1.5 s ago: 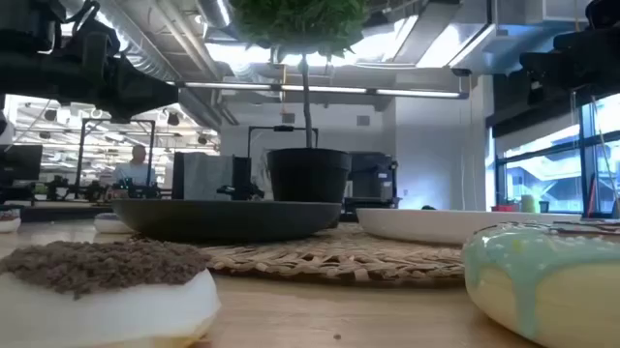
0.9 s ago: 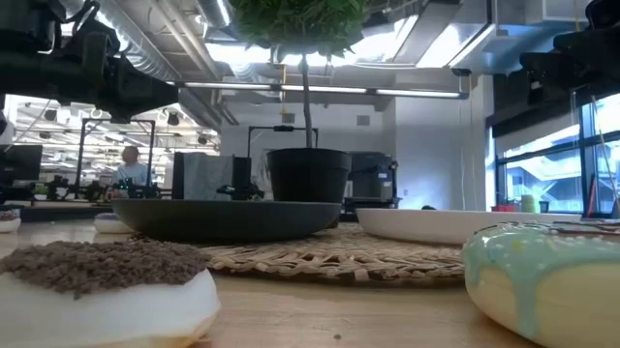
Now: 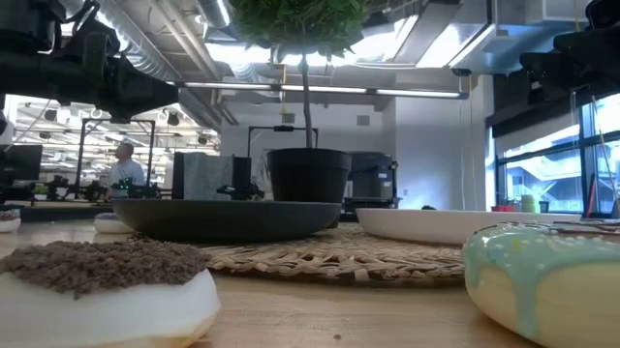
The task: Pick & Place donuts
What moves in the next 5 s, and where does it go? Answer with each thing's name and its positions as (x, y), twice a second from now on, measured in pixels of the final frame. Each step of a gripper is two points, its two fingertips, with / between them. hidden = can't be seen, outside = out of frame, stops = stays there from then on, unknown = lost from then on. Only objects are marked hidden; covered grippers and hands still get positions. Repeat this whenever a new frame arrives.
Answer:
robot's right gripper: (553, 45)/(522, 60) (553, 45)/(522, 60) (553, 45)/(522, 60) (553, 45)/(522, 60) (553, 45)/(522, 60) (553, 42)/(522, 58) (533, 52)/(509, 67) (501, 123)/(507, 132) (526, 187)/(538, 190) (545, 212)/(558, 213) (547, 228)/(559, 226)

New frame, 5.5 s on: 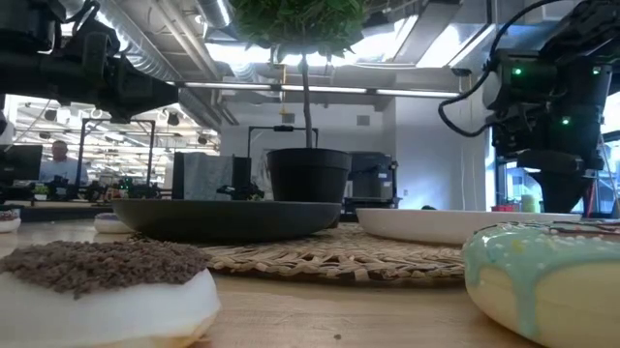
pink frosted donut: hidden (477, 167) (448, 198) (446, 209) (445, 212) stops
pale yellow donut: hidden hidden hidden hidden hidden hidden hidden hidden hidden (484, 127) (482, 176)
robot's right gripper: (549, 225)/(550, 225) (481, 161)/(482, 162) (457, 197)/(457, 198) (456, 206)/(457, 206) (457, 163)/(461, 171) (595, 158)/(599, 166) outside outside outside (488, 131)/(488, 132) (481, 190)/(480, 190)

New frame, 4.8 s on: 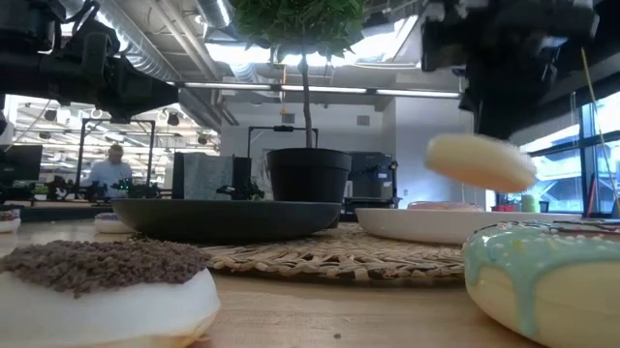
pale yellow donut: (480, 162) (484, 197) (489, 205) (494, 213) stops
small purple frosted donut: (116, 223) (116, 223) (116, 223) (116, 223) (116, 223) (116, 223) (116, 223) (116, 223) (116, 223) (116, 223) (128, 199)
robot's left gripper: (177, 100)/(177, 94) (177, 100)/(177, 94) (177, 100)/(177, 94) (177, 99)/(177, 92) (177, 99)/(175, 91) (177, 98)/(175, 88) (177, 99)/(172, 75) (159, 152)/(160, 131) (144, 190)/(145, 183) (125, 221)/(125, 219) (121, 223)/(121, 222)
robot's right gripper: (479, 169)/(479, 170) (483, 195)/(482, 195) (484, 195)/(480, 195) (497, 120)/(491, 129) (516, 98)/(512, 107) (515, 117)/(509, 126) stops

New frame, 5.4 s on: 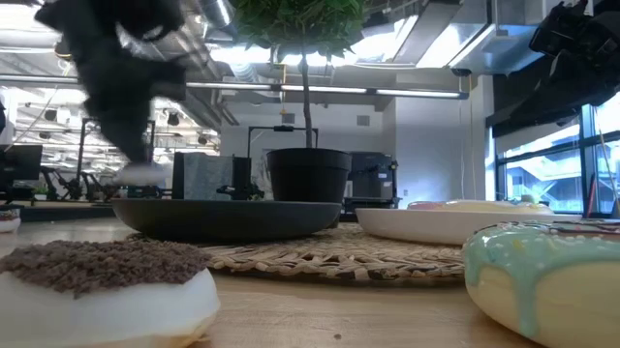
small purple frosted donut: (140, 175) (194, 191) (237, 203) hidden hidden hidden hidden hidden hidden hidden hidden
small chocolate donut with colored sprinkles: (3, 221) (3, 221) (3, 221) (3, 221) (3, 221) (3, 221) (3, 221) (3, 221) (5, 221) (7, 221) (39, 198)
robot's left gripper: (148, 174)/(148, 174) (214, 191)/(214, 191) (236, 205)/(236, 205) (237, 205)/(238, 204) (206, 197)/(208, 193) (113, 177)/(119, 175) (16, 194)/(24, 201) outside outside outside outside

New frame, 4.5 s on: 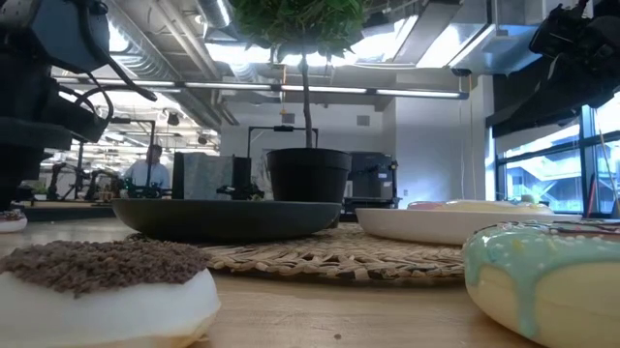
small chocolate donut with colored sprinkles: (7, 221) (39, 198) (71, 175) (103, 152) (164, 186) (203, 207) (206, 207) (206, 207) hidden hidden hidden
robot's left gripper: outside outside outside (112, 156)/(112, 155) (209, 182)/(209, 182) (201, 213)/(201, 213) (201, 213)/(202, 213) (201, 213)/(202, 214) (195, 213)/(198, 215) (198, 210)/(203, 214) (199, 211)/(205, 215)

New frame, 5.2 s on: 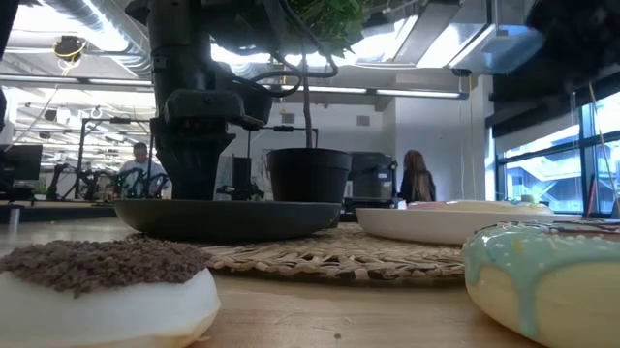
robot's left gripper: (197, 212)/(204, 215) (198, 212)/(205, 215) (198, 212)/(205, 215) (199, 212)/(206, 215) (200, 212)/(207, 215) (201, 212)/(208, 215) (202, 212)/(209, 215) (201, 212)/(208, 215) (203, 212)/(210, 214) (203, 212)/(210, 214) (210, 211)/(217, 213)
robot's right gripper: (491, 84)/(486, 94) (430, 57)/(423, 68) (348, 78)/(343, 89) (254, 137)/(257, 144) (218, 182)/(226, 185) (217, 200)/(226, 202) (220, 205)/(228, 206) (221, 207)/(229, 208) (210, 184)/(218, 187) (209, 185)/(218, 187) (205, 199)/(214, 200)

